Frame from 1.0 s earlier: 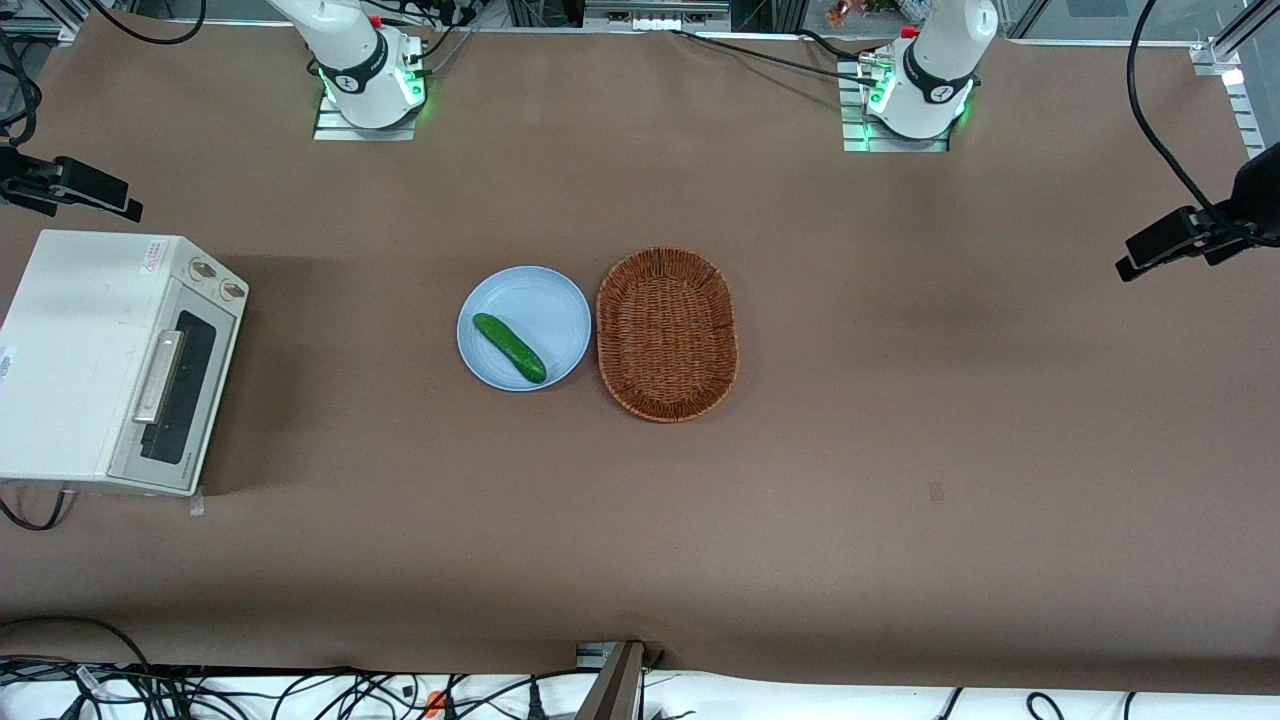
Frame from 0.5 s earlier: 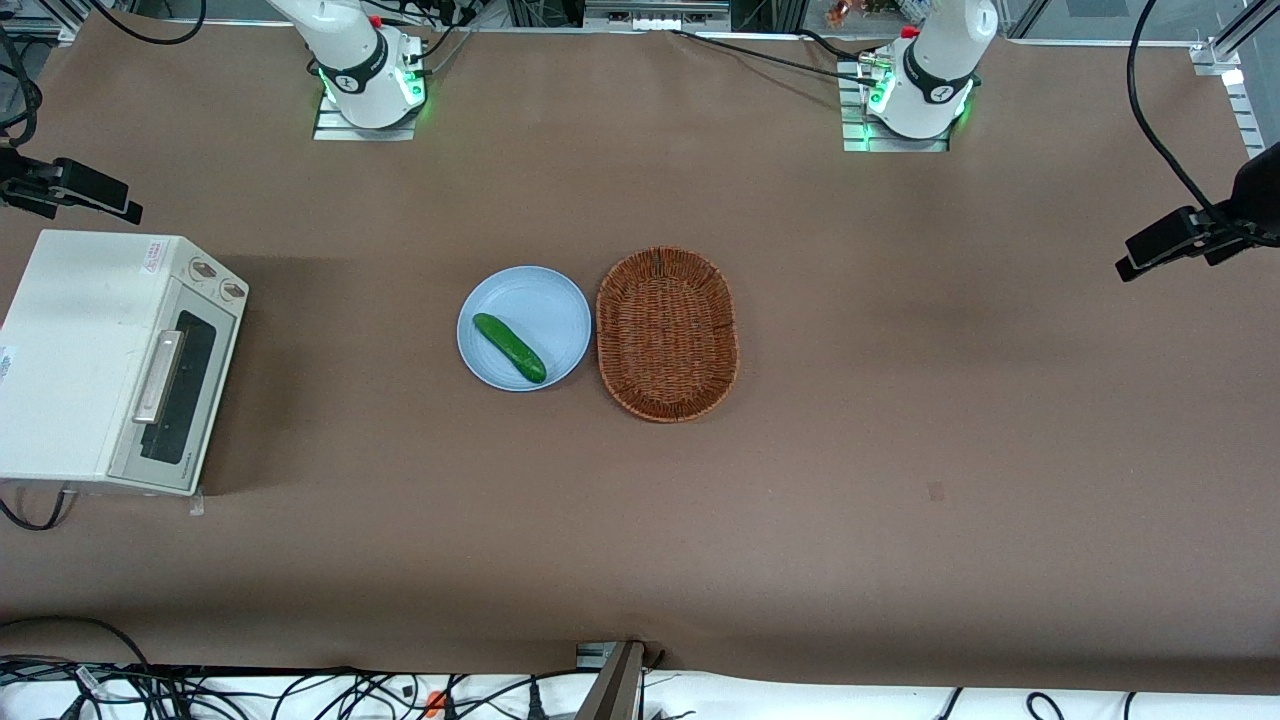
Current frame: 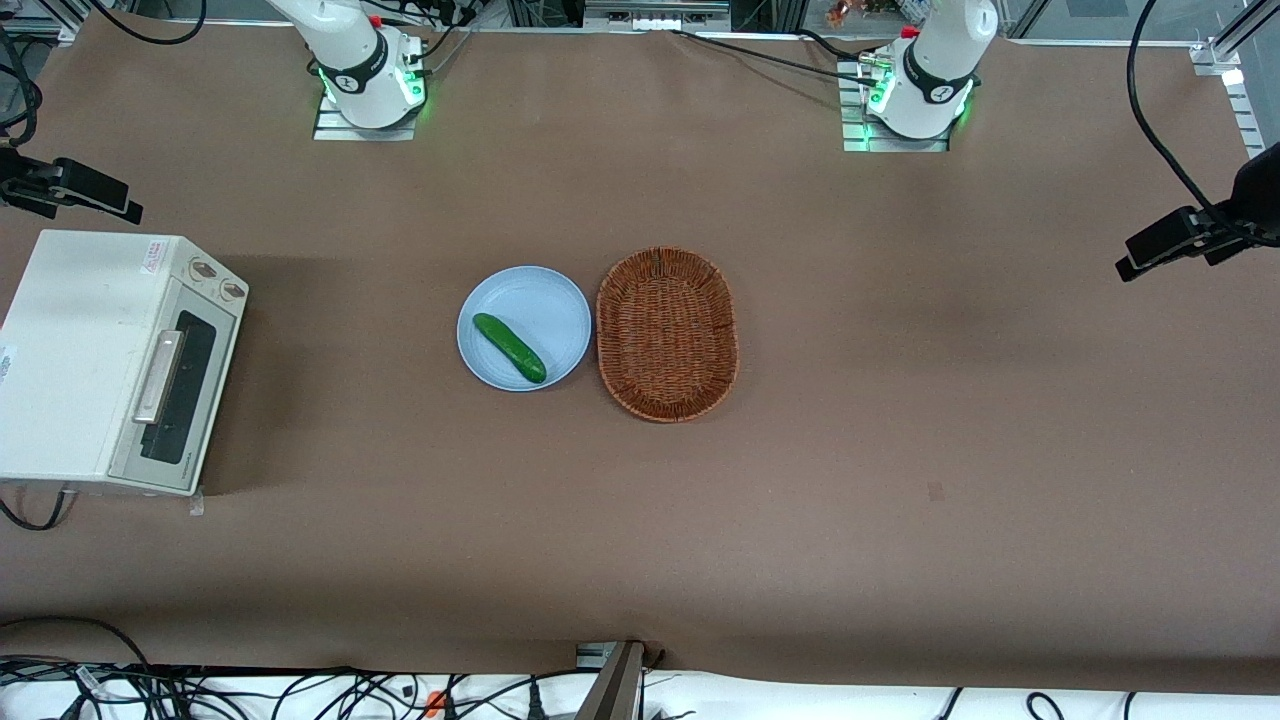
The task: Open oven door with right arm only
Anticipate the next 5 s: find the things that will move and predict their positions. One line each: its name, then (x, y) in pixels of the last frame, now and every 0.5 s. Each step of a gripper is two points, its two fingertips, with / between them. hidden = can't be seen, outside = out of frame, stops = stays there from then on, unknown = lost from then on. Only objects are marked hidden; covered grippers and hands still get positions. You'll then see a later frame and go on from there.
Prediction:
oven door: (176, 392) (176, 392) (176, 392) (176, 392) (176, 392) (176, 392) (177, 392) (177, 392) (178, 392) (212, 393) (251, 401)
gripper: (60, 213)/(137, 218) (65, 214)/(142, 218) (80, 218)/(156, 221) (174, 247)/(202, 247) (182, 305)/(182, 305) (155, 354)/(155, 354) (153, 367)/(154, 367) (154, 368)/(155, 368) (179, 370)/(180, 370) (246, 383)/(247, 382) (314, 403)/(315, 403)

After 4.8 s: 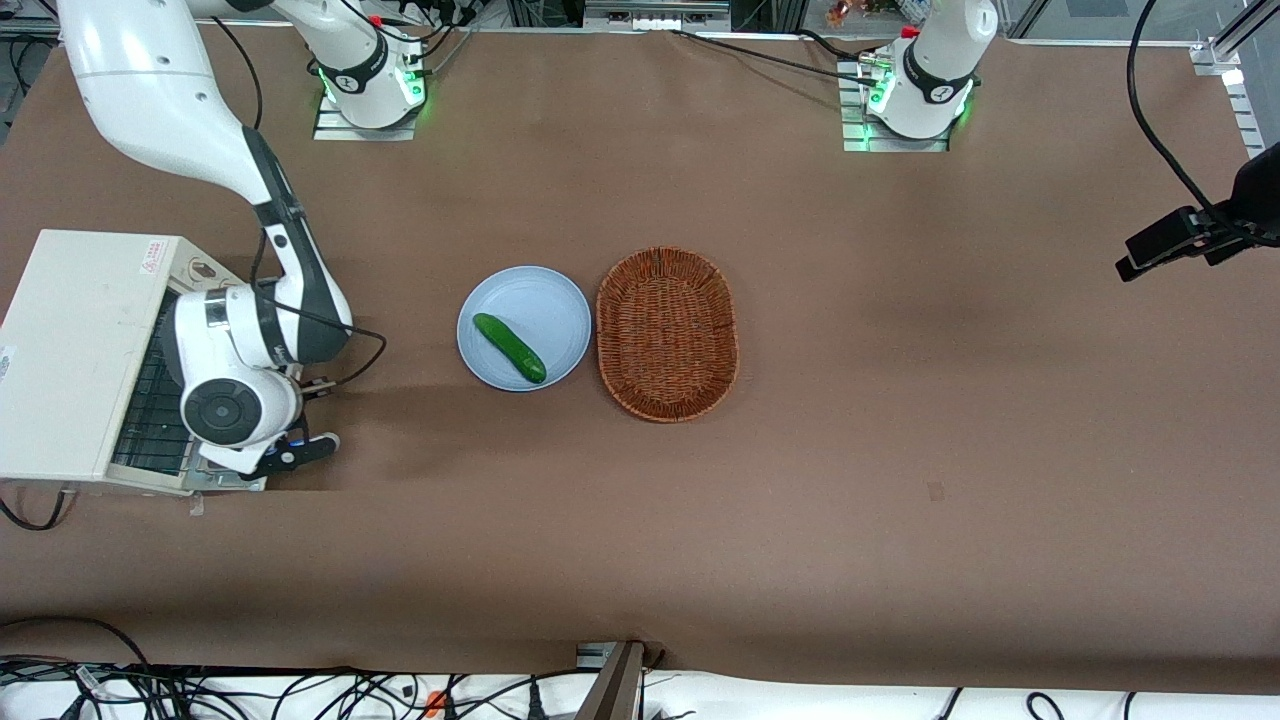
gripper: (293, 396)/(293, 395) (321, 405)/(322, 405) (325, 393)/(326, 393) (327, 380)/(327, 380) (293, 382)/(297, 383) (235, 363)/(278, 364) (153, 310)/(225, 304) (79, 232)/(157, 230) (59, 175)/(135, 173) (56, 155)/(134, 152) (61, 175)/(140, 172)

